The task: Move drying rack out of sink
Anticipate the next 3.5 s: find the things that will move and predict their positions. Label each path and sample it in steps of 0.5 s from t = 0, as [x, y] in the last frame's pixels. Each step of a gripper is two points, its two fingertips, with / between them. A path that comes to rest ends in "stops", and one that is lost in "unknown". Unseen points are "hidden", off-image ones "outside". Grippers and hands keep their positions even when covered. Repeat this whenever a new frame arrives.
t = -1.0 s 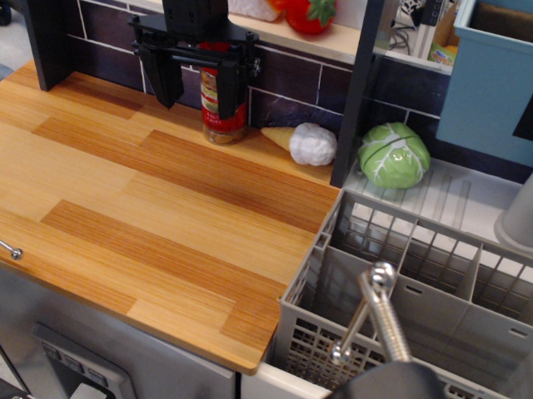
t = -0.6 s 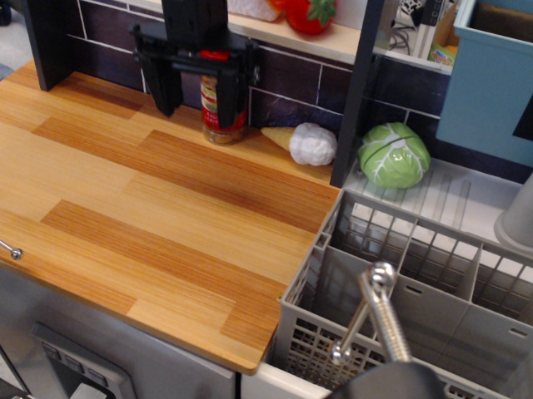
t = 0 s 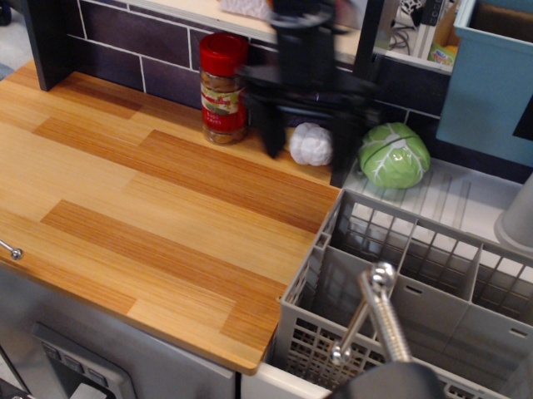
gray plastic drying rack: [429, 327] [429, 327] [431, 329] [437, 322] [454, 284] [387, 203] [247, 152] [155, 121]
black robot gripper: [273, 157]/[341, 171] [338, 228]/[409, 246] [381, 282]/[453, 301] [394, 270]/[435, 280] [414, 221]/[438, 227] [328, 105]/[353, 111] [181, 67]/[206, 76] [90, 48]/[112, 55]

